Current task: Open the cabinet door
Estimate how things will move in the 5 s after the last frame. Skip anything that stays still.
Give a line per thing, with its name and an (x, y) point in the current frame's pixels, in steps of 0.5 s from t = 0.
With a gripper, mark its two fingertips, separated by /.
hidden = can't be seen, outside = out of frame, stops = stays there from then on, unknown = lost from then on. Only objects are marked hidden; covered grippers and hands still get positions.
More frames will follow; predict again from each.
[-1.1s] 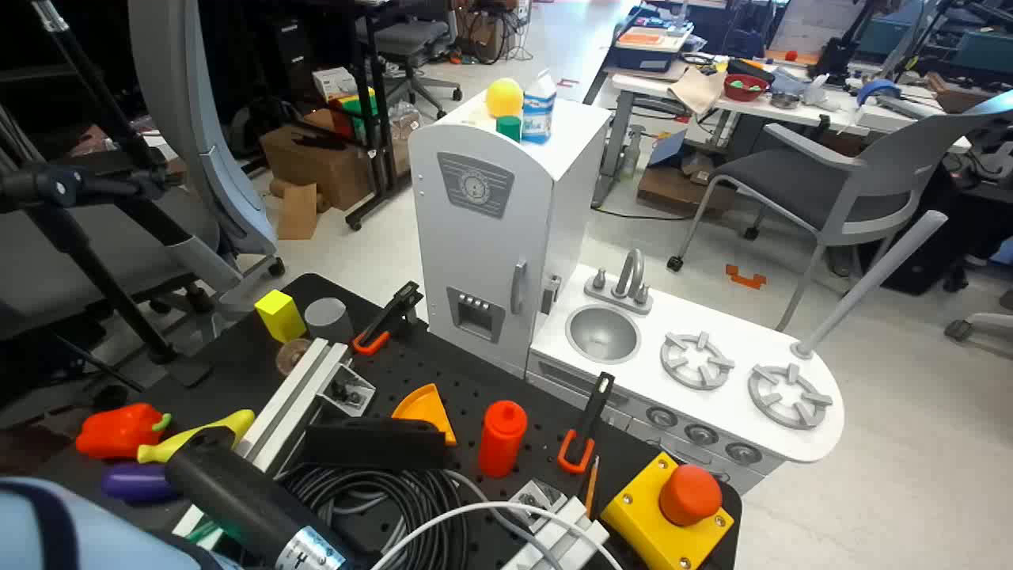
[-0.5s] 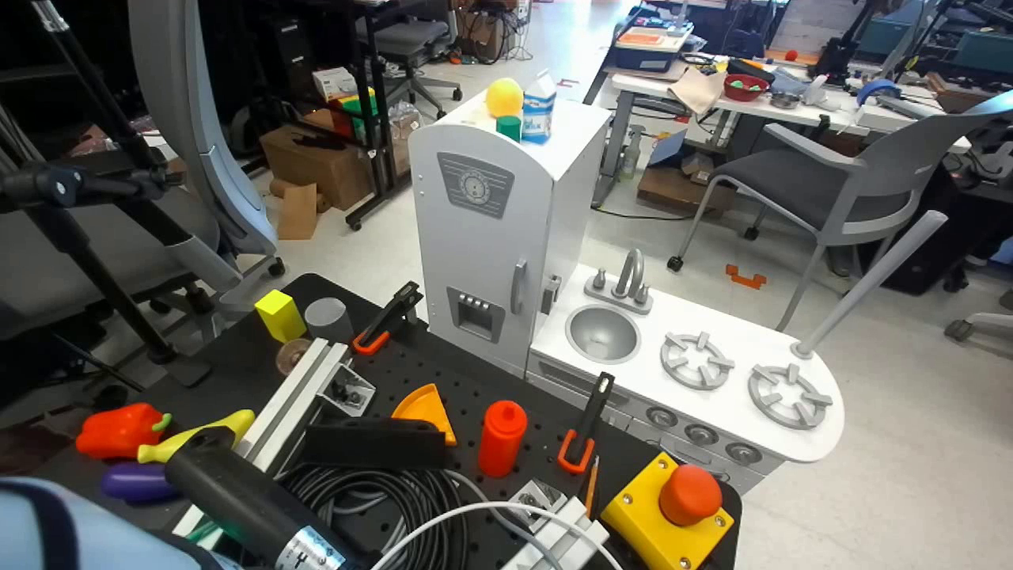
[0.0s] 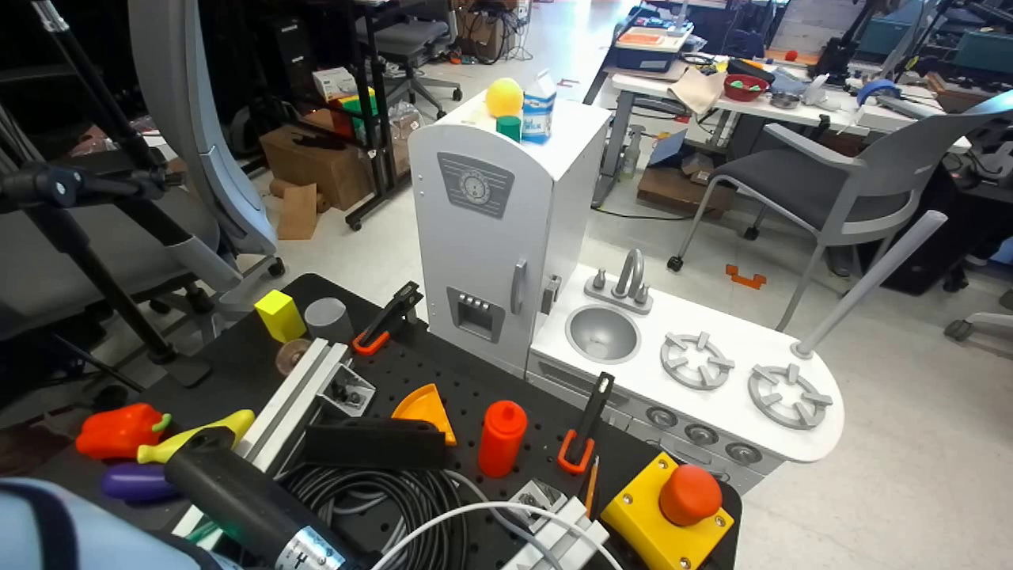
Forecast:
grey toy fridge cabinet door: (480, 245) (480, 245) (480, 245) (480, 245) (480, 245) (480, 245) (473, 245) (421, 237) (383, 227) (394, 228) (405, 230)
gripper: outside (570, 10)/outside (575, 102)/(514, 62) (583, 130)/(539, 96) (581, 146)/(543, 115) (571, 166)/(536, 136) (543, 185)/(508, 157) (490, 207)/(444, 185) (511, 192)/(457, 176) (545, 189)/(489, 173) (565, 187)/(506, 171)

